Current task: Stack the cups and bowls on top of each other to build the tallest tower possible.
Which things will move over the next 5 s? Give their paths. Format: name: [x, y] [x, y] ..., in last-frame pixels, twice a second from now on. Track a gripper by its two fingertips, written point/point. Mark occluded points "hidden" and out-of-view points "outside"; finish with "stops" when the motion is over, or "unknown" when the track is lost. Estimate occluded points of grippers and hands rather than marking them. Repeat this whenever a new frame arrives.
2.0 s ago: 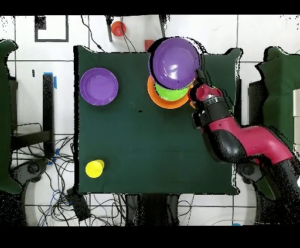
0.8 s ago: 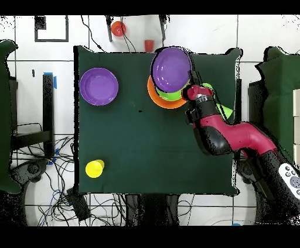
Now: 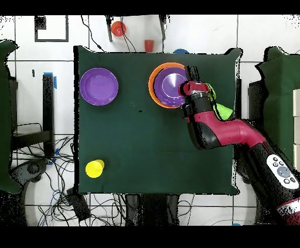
gripper: [190, 67]/[190, 67] [194, 65]/[194, 65] [202, 64]/[202, 64] [224, 72]/[224, 72] [232, 95]/[232, 95] [204, 114]/[204, 114] [209, 130]/[209, 130] [205, 137]/[205, 137] [204, 145]/[204, 145] [203, 154]/[203, 154] [195, 157]/[195, 157]

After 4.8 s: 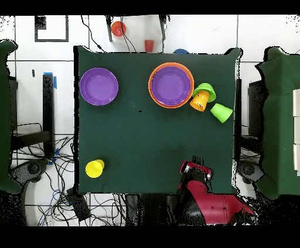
gripper: [196, 157]/[196, 157] [186, 160]/[186, 160] [176, 163]/[176, 163] [175, 165]/[175, 165] [170, 160]/[170, 160] [165, 154]/[165, 154] [162, 157]/[162, 157] [155, 152]/[155, 152] [138, 152]/[138, 152] [118, 146]/[118, 146] [111, 136]/[120, 141]

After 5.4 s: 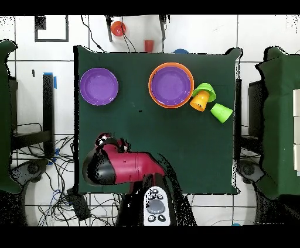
gripper: [113, 134]/[122, 139] [119, 125]/[128, 131] [119, 124]/[128, 129] [111, 127]/[120, 132] [110, 132]/[119, 136] [106, 139]/[115, 142] [104, 145]/[112, 148] [103, 154]/[112, 157] [96, 160]/[106, 163] [92, 160]/[101, 163] [96, 166]/[105, 169]

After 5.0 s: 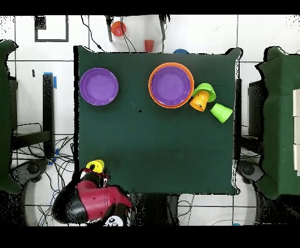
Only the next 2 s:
gripper: [96, 166]/[105, 169] [104, 165]/[113, 168] [110, 166]/[118, 170] stops

